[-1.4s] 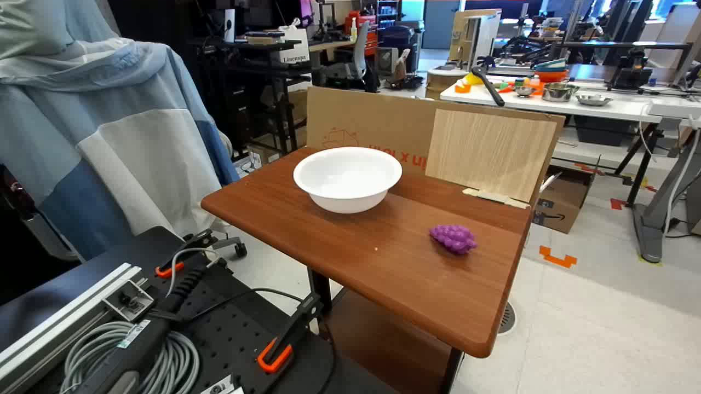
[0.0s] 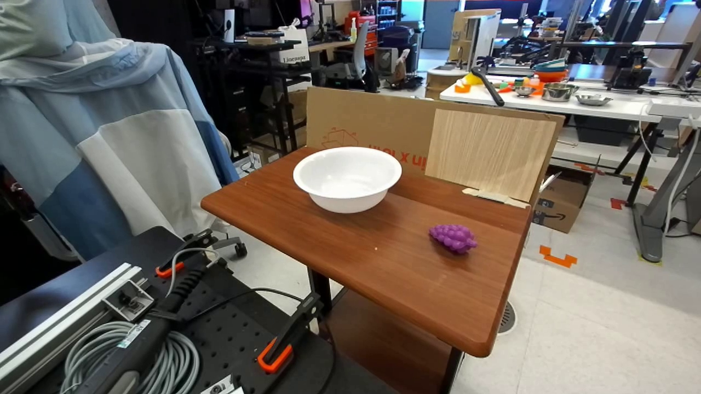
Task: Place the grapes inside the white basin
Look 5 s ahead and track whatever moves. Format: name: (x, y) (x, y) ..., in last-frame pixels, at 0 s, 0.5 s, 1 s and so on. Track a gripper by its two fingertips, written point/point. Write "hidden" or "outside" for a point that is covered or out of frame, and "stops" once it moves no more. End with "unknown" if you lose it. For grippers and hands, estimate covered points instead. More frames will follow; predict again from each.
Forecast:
gripper: outside (501, 36)/(463, 8) (504, 54)/(478, 21) (434, 109)/(451, 77) (442, 163)/(477, 137) (458, 197)/(504, 183) (451, 190)/(506, 189) (413, 207)/(461, 204) (421, 215)/(463, 205) (428, 228)/(471, 217) (446, 254)/(479, 246)

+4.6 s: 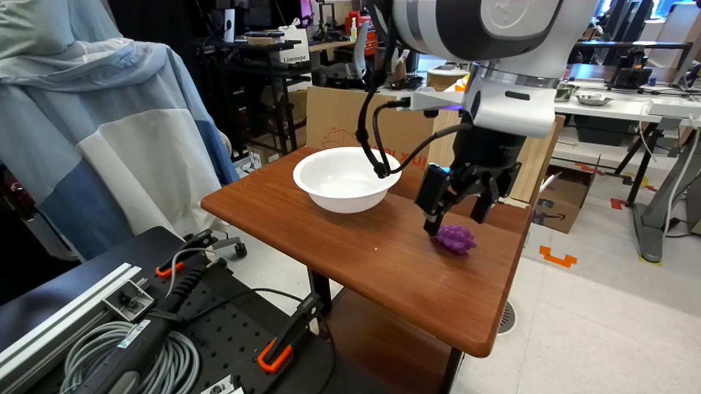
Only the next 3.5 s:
purple toy grapes: (453, 238) (457, 231) (461, 220) (459, 172) (405, 114) (368, 138) (354, 168) (357, 192)
gripper: (431, 234)/(474, 223) (451, 255)/(480, 248) (465, 241)/(482, 237) (470, 182)/(487, 177) (411, 126)/(426, 120) (368, 154)/(383, 150) (351, 171)/(369, 166) (340, 151)/(381, 141)

